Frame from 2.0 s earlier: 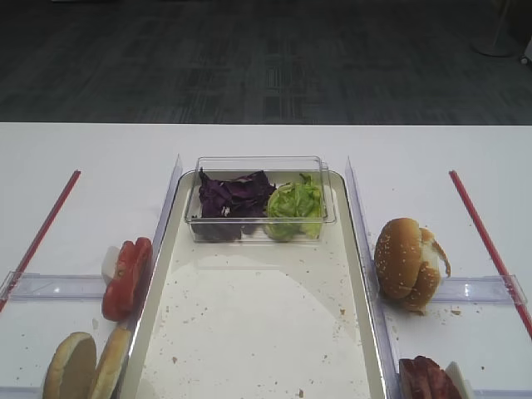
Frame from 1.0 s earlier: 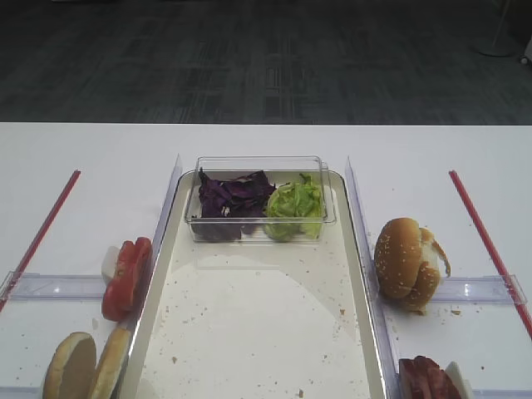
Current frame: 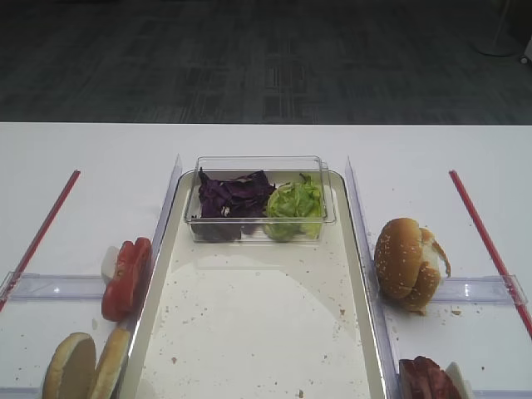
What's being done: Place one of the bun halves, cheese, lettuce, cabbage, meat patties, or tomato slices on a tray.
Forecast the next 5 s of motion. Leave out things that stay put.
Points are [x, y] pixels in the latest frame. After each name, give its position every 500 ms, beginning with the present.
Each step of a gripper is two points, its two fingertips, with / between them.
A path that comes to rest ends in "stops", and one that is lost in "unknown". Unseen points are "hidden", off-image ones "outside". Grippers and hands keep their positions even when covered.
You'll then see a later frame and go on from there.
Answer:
pale flat bun half: [108, 369] [108, 369] [108, 369] [108, 369] [108, 369] [108, 369] [108, 369] [95, 374] [90, 375] [109, 342] [122, 284]
robot's left gripper: outside outside outside/[7, 332] [74, 350]/[124, 355] [91, 355]/[140, 360] [84, 360]/[133, 366] [88, 380]/[133, 388] [96, 376]/[115, 380] [96, 378]/[101, 380] [115, 341]/[119, 342] [132, 268]/[136, 269]

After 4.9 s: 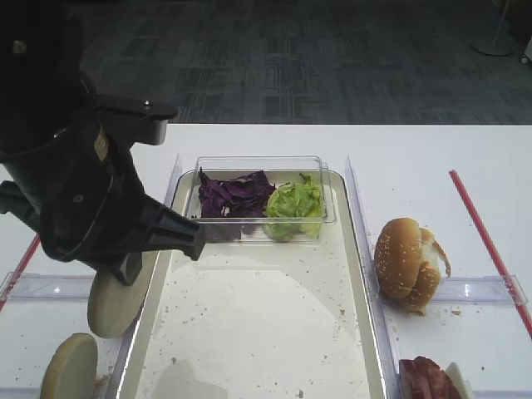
pale flat bun half: [121, 288] [126, 263] [131, 247] [223, 260] [269, 265] [270, 298] [264, 310] [265, 315] stops
robot's left gripper: [129, 275]/[133, 276] [133, 250]/[137, 250] [138, 239]/[141, 240] [247, 253]/[251, 253] [285, 254]/[288, 254] [270, 298]/[273, 297] [240, 300]/[262, 297] [229, 299]/[264, 293] [238, 245]/[274, 239] [221, 210]/[260, 204] [95, 231]/[137, 242]

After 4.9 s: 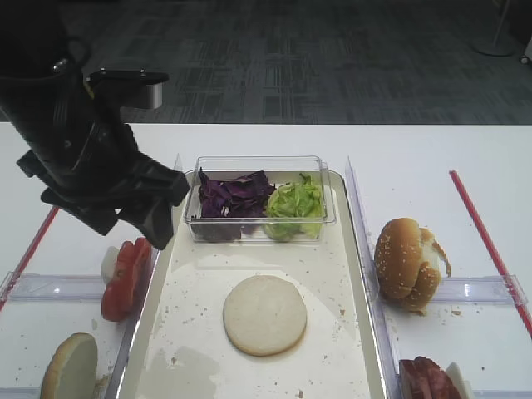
robot's left gripper: [119, 232]/[161, 241] [74, 229]/[118, 239] outside/[21, 216] outside outside outside outside outside outside stops

